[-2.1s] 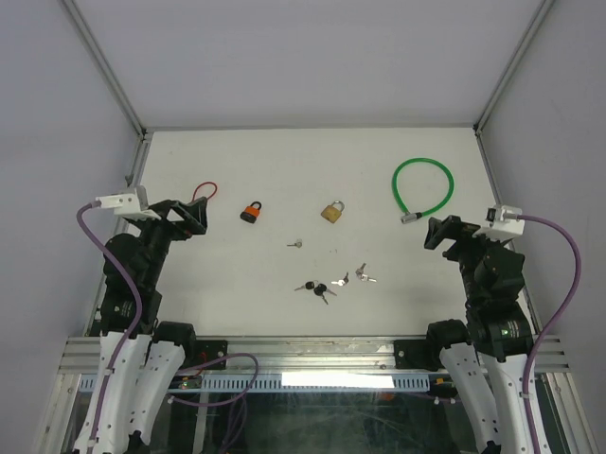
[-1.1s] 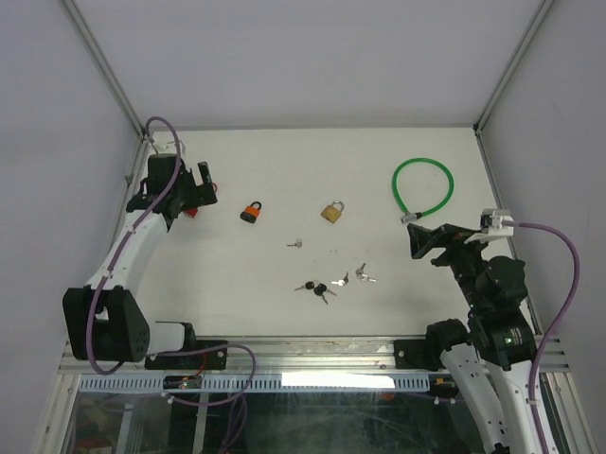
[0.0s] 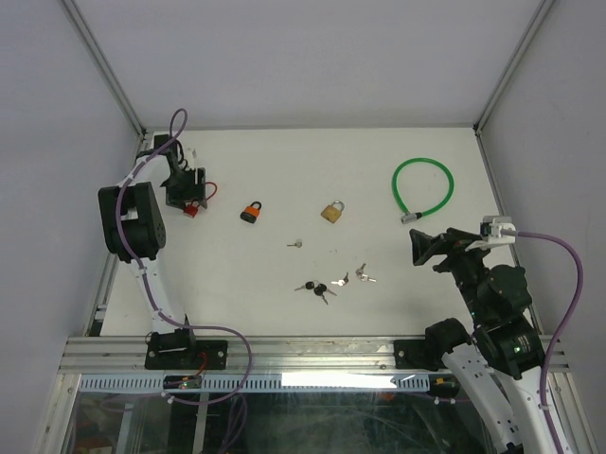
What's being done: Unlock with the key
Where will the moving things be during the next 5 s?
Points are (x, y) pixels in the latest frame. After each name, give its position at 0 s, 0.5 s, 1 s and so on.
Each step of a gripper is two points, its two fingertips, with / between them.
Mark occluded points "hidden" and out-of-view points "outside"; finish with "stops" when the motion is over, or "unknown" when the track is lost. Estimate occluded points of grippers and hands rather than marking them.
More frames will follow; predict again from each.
red cable padlock: (199, 201) (206, 210) (223, 226) (251, 249) (269, 259) (279, 254) stops
robot's left gripper: (187, 209)/(206, 206) (195, 216)/(204, 214) (219, 236)/(227, 232) (247, 261)/(256, 256) (266, 267)/(274, 262) (274, 264)/(283, 258) (264, 267)/(286, 251) (248, 254)/(275, 238) (251, 255)/(276, 242) (257, 257)/(281, 245) (261, 256)/(284, 244)
robot's right gripper: (412, 229)/(447, 228) (413, 229)/(448, 228) (408, 228)/(442, 225) (386, 230)/(419, 227) (369, 237)/(398, 234) (353, 253)/(380, 249) (340, 268)/(367, 260) (335, 280)/(352, 271) (340, 283)/(347, 278) (343, 284)/(346, 280) (336, 273)/(336, 273)

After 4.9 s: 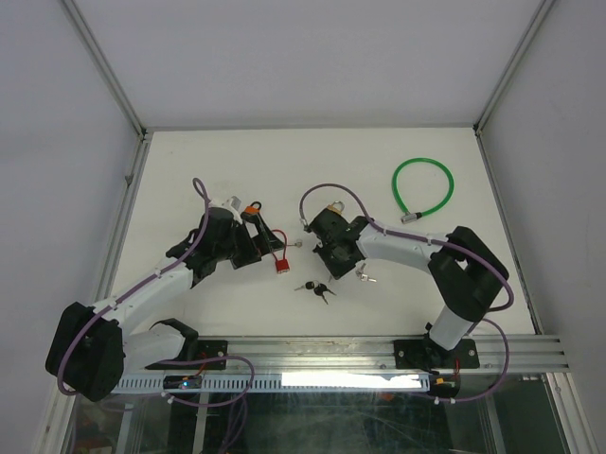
small silver keys on ring: (334, 276) (337, 265) (343, 271) (342, 269) (341, 269) (340, 269) (322, 256) (311, 250) (302, 250) stops
robot's left gripper: (260, 257)/(284, 245) (264, 255)/(286, 243) (264, 256)/(286, 244) (264, 256)/(286, 245) (262, 259)/(285, 247) (262, 260)/(285, 249) (266, 256)/(286, 245) (281, 247)/(293, 239) (293, 250)/(301, 244) (290, 251)/(295, 246) (291, 246)/(297, 239)
robot's right gripper: (338, 276)/(338, 276) (332, 256)/(332, 256) (342, 271)/(347, 270) (341, 270)/(354, 264) (340, 271)/(349, 264) (342, 269)/(342, 268) (325, 256)/(325, 256) (309, 254)/(309, 254) (303, 249)/(303, 249) stops

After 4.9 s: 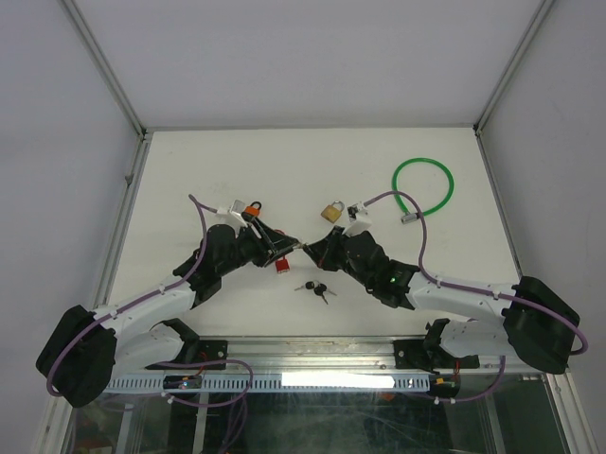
small silver keys on ring: (302, 247) (302, 247) (301, 246) (301, 246) (301, 240) (304, 235) (305, 238) (307, 239) (310, 239) (320, 247) (328, 245)
robot's left gripper: (291, 246)/(296, 240) (290, 246)/(297, 240) (294, 240)/(298, 238) (299, 240)/(300, 240) (296, 223)/(296, 223) (302, 226)/(302, 227) (305, 227)/(306, 228) (306, 226)/(306, 226) (291, 222)/(305, 225) (274, 246)/(300, 241) (269, 260)/(293, 256)
robot's right gripper: (306, 248)/(306, 248) (305, 248)/(305, 248) (305, 249)/(305, 249) (304, 249)/(304, 249) (308, 236)/(316, 235) (306, 239)/(311, 230) (303, 241)/(305, 235) (304, 236)/(304, 236) (310, 233)/(310, 233) (320, 246)/(320, 246) (328, 245)/(328, 245)

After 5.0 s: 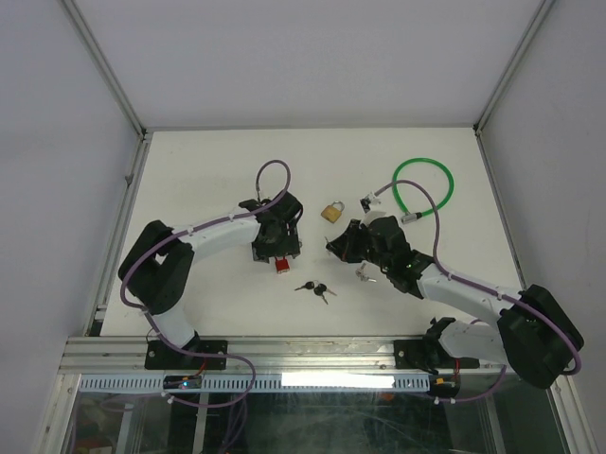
red cable padlock: (279, 253) (279, 254) (277, 254) (276, 242) (278, 236) (281, 236) (281, 236) (282, 236) (283, 236) (283, 238) (279, 240)
small silver keys on ring: (329, 245) (328, 246) (325, 248) (311, 260) (302, 264) (297, 263) stops
robot's left gripper: (269, 260)/(293, 257) (273, 264)/(287, 262) (275, 264)/(285, 263) (275, 251)/(285, 246) (278, 248)/(287, 242) (282, 247)/(290, 240) (282, 248)/(290, 241) stops
robot's right gripper: (328, 245)/(328, 245) (329, 246)/(329, 246) (325, 249)/(325, 249) (311, 259)/(311, 259) (302, 267)/(302, 267) (297, 264)/(297, 264) stops

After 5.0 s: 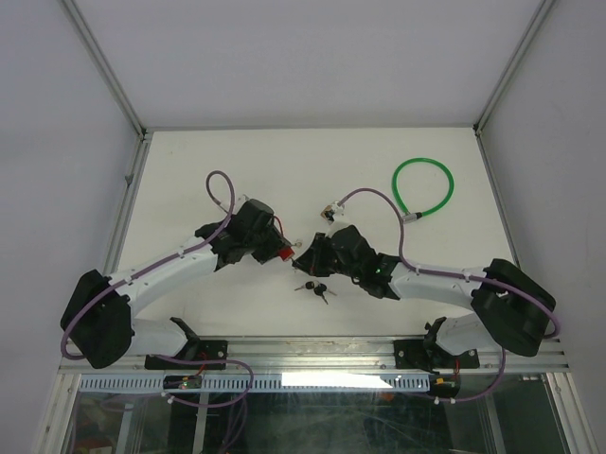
red cable padlock: (279, 240) (277, 238) (277, 237) (277, 230) (275, 224) (269, 219) (266, 218) (271, 224) (274, 227) stops
small silver keys on ring: (294, 264) (291, 261) (291, 259) (292, 250) (292, 245) (290, 239) (290, 236) (296, 242) stops
robot's left gripper: (281, 252)/(289, 245) (279, 250)/(287, 243) (278, 248)/(286, 241) (281, 241)/(288, 234) (280, 237)/(288, 230) (278, 227)/(283, 221) (276, 224)/(281, 221) (283, 231)/(287, 227) (283, 232)/(287, 227) (284, 235)/(289, 230) (288, 237)/(293, 232)
robot's right gripper: (294, 263)/(294, 263) (292, 260)/(292, 260) (292, 258)/(292, 258) (292, 247)/(292, 247) (291, 240)/(291, 240) (289, 231)/(289, 231) (288, 230)/(288, 230) (301, 217)/(302, 222) (301, 236)/(309, 226) (290, 247)/(299, 233) (288, 240)/(292, 234)

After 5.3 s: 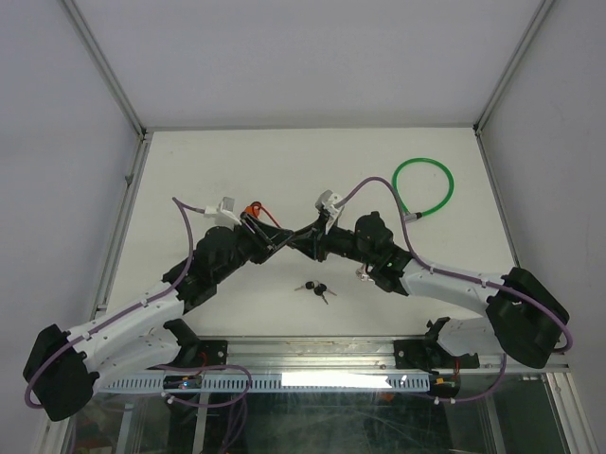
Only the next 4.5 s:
red cable padlock: (276, 227) (276, 225) (279, 227) (281, 226) (281, 225) (281, 230) (295, 231) (338, 203) (369, 196) (382, 213)
small silver keys on ring: (297, 246) (297, 244) (300, 245) (301, 245) (301, 244) (302, 251) (319, 256) (356, 225) (380, 217) (393, 242)
robot's left gripper: (287, 237)/(292, 232) (275, 237)/(284, 226) (278, 232)/(283, 225) (278, 239)/(282, 233) (286, 237)/(288, 233) (281, 235)/(282, 234) (254, 243)/(262, 234) (215, 224)/(239, 204) (187, 202)/(224, 188) (181, 207)/(218, 195)
robot's right gripper: (289, 238)/(290, 235) (289, 238)/(291, 235) (291, 240)/(293, 237) (293, 239)/(295, 236) (291, 241)/(293, 238) (291, 245)/(293, 242) (312, 250)/(315, 248) (348, 213)/(351, 212) (376, 202)/(378, 203) (390, 233)/(393, 234)

